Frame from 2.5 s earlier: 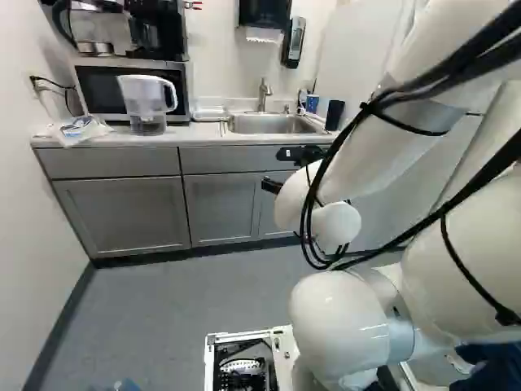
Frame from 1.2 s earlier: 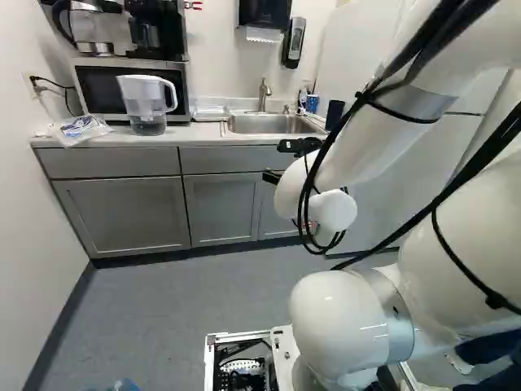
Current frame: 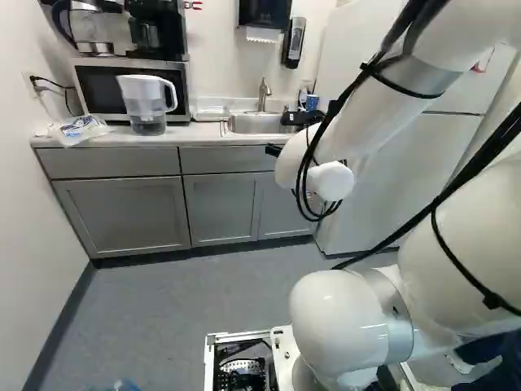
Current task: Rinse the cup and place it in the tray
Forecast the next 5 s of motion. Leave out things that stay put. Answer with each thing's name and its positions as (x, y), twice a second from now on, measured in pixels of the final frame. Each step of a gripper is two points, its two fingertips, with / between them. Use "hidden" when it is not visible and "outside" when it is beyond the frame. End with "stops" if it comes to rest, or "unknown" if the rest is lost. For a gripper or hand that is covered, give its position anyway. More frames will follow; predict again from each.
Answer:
black robot gripper: (269, 147)/(309, 156) (269, 136)/(309, 146) (269, 127)/(308, 135) (269, 118)/(308, 126) (269, 111)/(308, 118) (269, 104)/(308, 110) (269, 97)/(308, 103) (270, 91)/(309, 95) (270, 84)/(309, 88) (271, 77)/(310, 81) (271, 69)/(310, 73)

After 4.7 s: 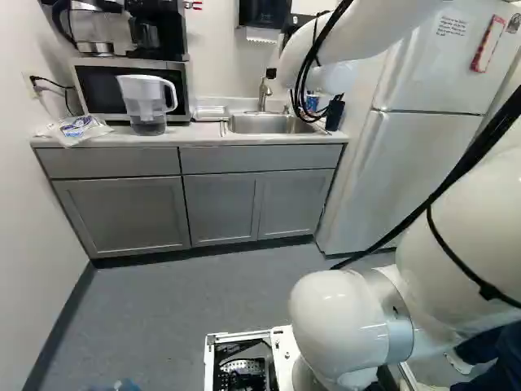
dark blue cup: (335, 115) (335, 115) (335, 115) (337, 116) (339, 117) (341, 118) (332, 120) (336, 125) (343, 130) (347, 133) (347, 133)
metal faucet handle: (263, 83) (263, 83) (263, 83) (263, 83) (263, 84) (262, 84) (247, 83) (244, 84) stops

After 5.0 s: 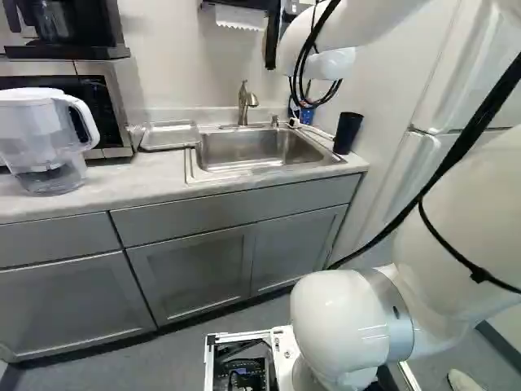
black robot gripper: (270, 65)/(309, 68) (261, 68)/(298, 70) (252, 71)/(287, 73) (245, 76)/(278, 78) (241, 81)/(273, 82) (240, 83)/(270, 85) (241, 83)/(271, 85) (242, 83)/(271, 84) (242, 77)/(271, 81) stops

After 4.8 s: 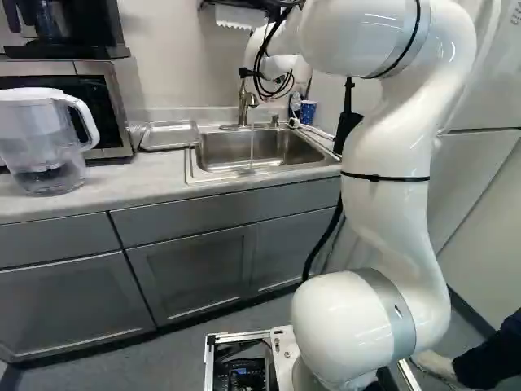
black robot gripper: (242, 76)/(271, 79) (239, 77)/(271, 80) (237, 82)/(272, 85) (238, 99)/(275, 102) (239, 118)/(277, 119) (240, 130)/(278, 131) (241, 129)/(279, 131) (243, 125)/(281, 129) (248, 117)/(284, 125) (254, 108)/(288, 122) (263, 100)/(295, 117)

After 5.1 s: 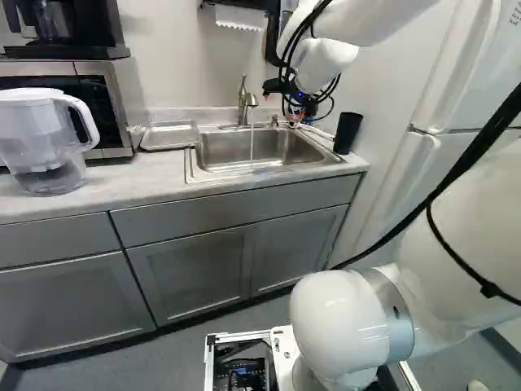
black robot gripper: (265, 99)/(296, 116) (273, 100)/(305, 115) (281, 101)/(314, 113) (291, 103)/(324, 114) (301, 107)/(332, 119) (306, 113)/(337, 125) (309, 119)/(339, 132) (312, 124)/(341, 138) (317, 122)/(345, 138) (326, 120)/(354, 136) (333, 120)/(360, 135)

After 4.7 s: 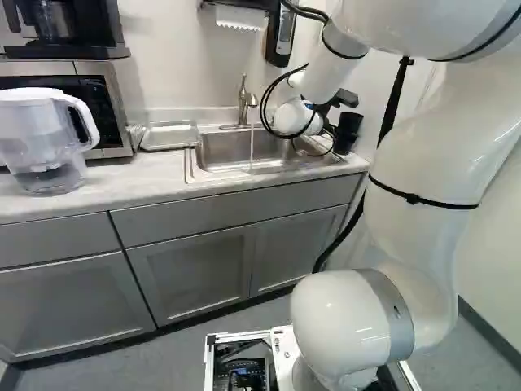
dark blue cup: (347, 133) (347, 133) (347, 133) (347, 133) (347, 132) (347, 131) (344, 120) (341, 109) (334, 102) (326, 99) (315, 99)
black robot gripper: (330, 120)/(357, 135) (335, 120)/(362, 134) (340, 120)/(367, 134) (341, 122)/(368, 136) (341, 123)/(364, 135) (341, 125)/(360, 133) (338, 114)/(357, 121) (334, 104)/(354, 110) (327, 97)/(348, 103) (317, 95)/(340, 99) (303, 96)/(329, 99)

